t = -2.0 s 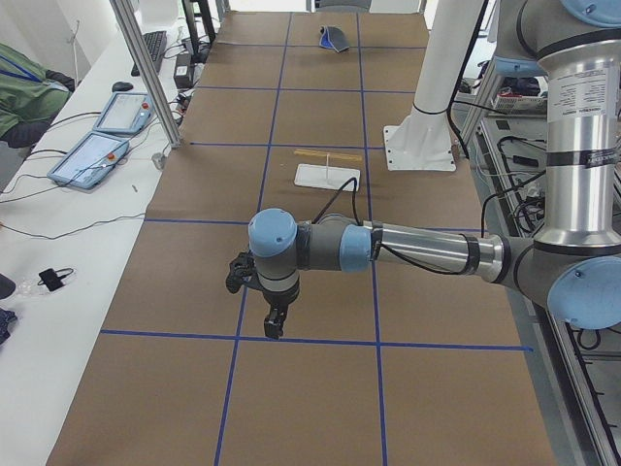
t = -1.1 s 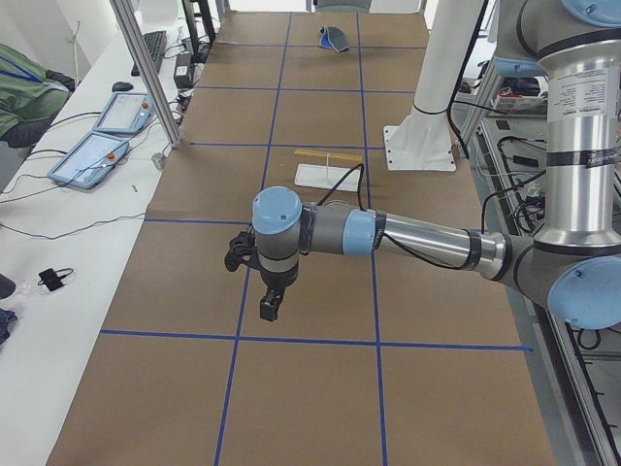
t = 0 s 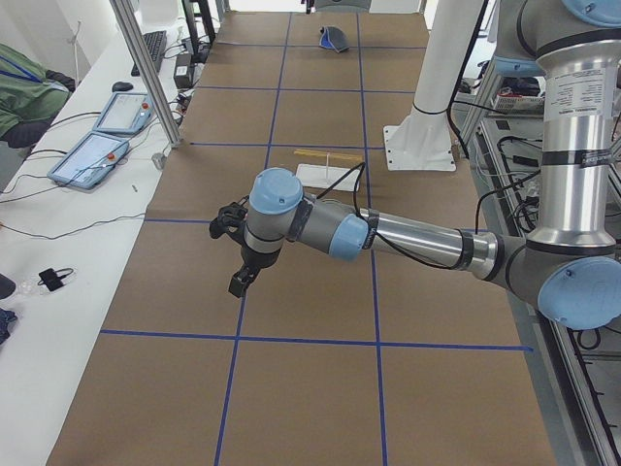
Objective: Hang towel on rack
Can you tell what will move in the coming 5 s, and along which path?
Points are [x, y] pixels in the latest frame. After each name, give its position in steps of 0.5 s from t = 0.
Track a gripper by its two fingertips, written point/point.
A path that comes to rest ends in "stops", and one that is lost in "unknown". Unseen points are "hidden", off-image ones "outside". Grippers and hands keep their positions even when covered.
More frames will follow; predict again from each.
grey and blue towel: [334, 39] [334, 39] [334, 39] [334, 39] [333, 39] [333, 39] [312, 37] [289, 34] [269, 33] [268, 40] [269, 51]
robot's left gripper: [240, 293]/[263, 266] [239, 291]/[262, 265] [238, 290]/[261, 264] [238, 289]/[261, 263] [237, 287]/[260, 261] [233, 284]/[256, 257] [234, 286]/[255, 259] [234, 285]/[255, 258] [227, 268]/[250, 242] [221, 221]/[238, 194] [238, 176]/[238, 148]
robot's right gripper: [314, 28]/[310, 21] [329, 38]/[324, 32] [336, 42]/[332, 37] [333, 47]/[329, 41] [334, 49]/[331, 44] [333, 48]/[332, 47] [324, 45]/[324, 44] [298, 34]/[298, 33] [273, 29]/[273, 29] [271, 31]/[270, 31] [271, 45]/[270, 44]

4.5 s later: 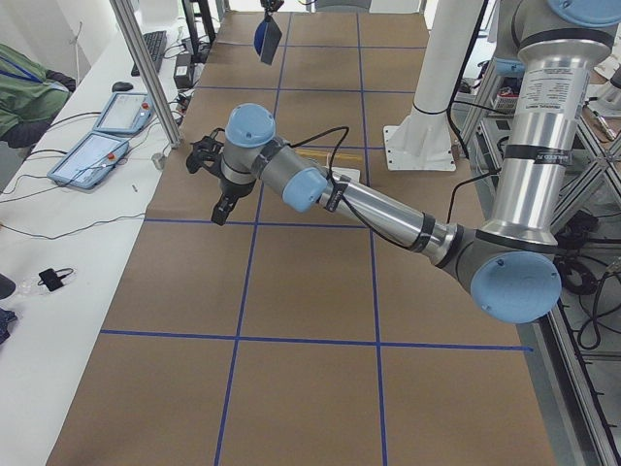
grey and blue towel: [268, 40] [269, 52] [269, 64] [271, 75] [274, 86] [276, 94] [276, 95] [275, 95] [275, 96] [276, 98] [282, 106]
robot's left gripper: [221, 220]/[238, 193] [238, 175]/[238, 147] [259, 133]/[248, 110] [268, 115]/[252, 94] [267, 109]/[250, 90] [272, 110]/[254, 91] [275, 110]/[258, 92] [270, 104]/[264, 97] [267, 100]/[267, 100] stops
robot's right gripper: [271, 31]/[270, 31] [271, 45]/[270, 45] [269, 59]/[268, 59] [270, 66]/[270, 65] [281, 70]/[280, 70] [284, 71]/[283, 71] [284, 71]/[283, 71] [284, 72]/[283, 71] [284, 71]/[283, 71] [284, 70]/[283, 70] [290, 72]/[281, 68]

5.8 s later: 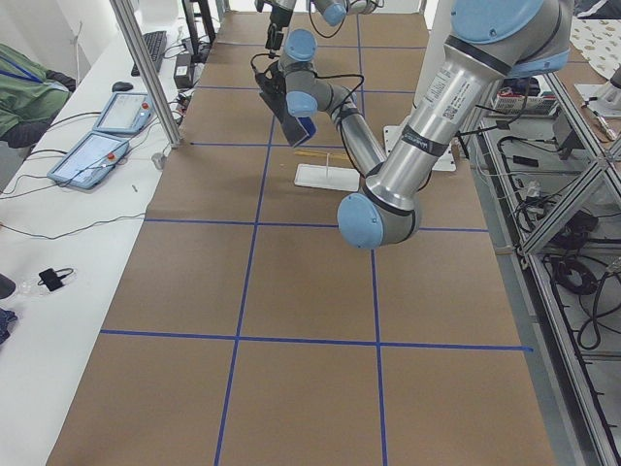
grey and blue towel: [292, 118] [312, 125] [325, 134] [326, 145] [323, 152] [320, 157] [317, 162] stops
robot's left gripper: [279, 92]/[278, 92] [311, 95]/[310, 95] [317, 124]/[317, 124] [311, 146]/[311, 146] [304, 164]/[304, 164] [301, 177]/[299, 171] [298, 186]/[290, 164] [270, 217]/[270, 192] [243, 266]/[256, 242] [242, 332]/[257, 299] [267, 360]/[278, 324]
robot's right gripper: [272, 63]/[270, 56] [256, 52]/[253, 43] [253, 43]/[251, 34] [257, 37]/[254, 29] [259, 34]/[257, 25] [260, 33]/[258, 24] [261, 32]/[259, 24] [276, 33]/[275, 25] [294, 33]/[292, 25] stops

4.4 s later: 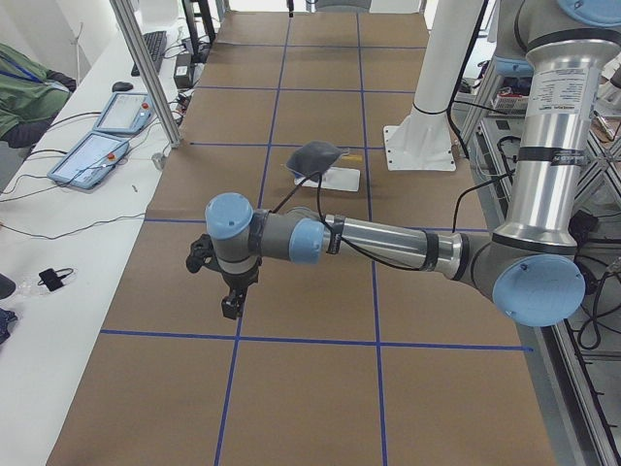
robot's left gripper: [239, 315]/[254, 284] [262, 359]/[275, 323] [270, 358]/[281, 321] [269, 348]/[281, 313] stops

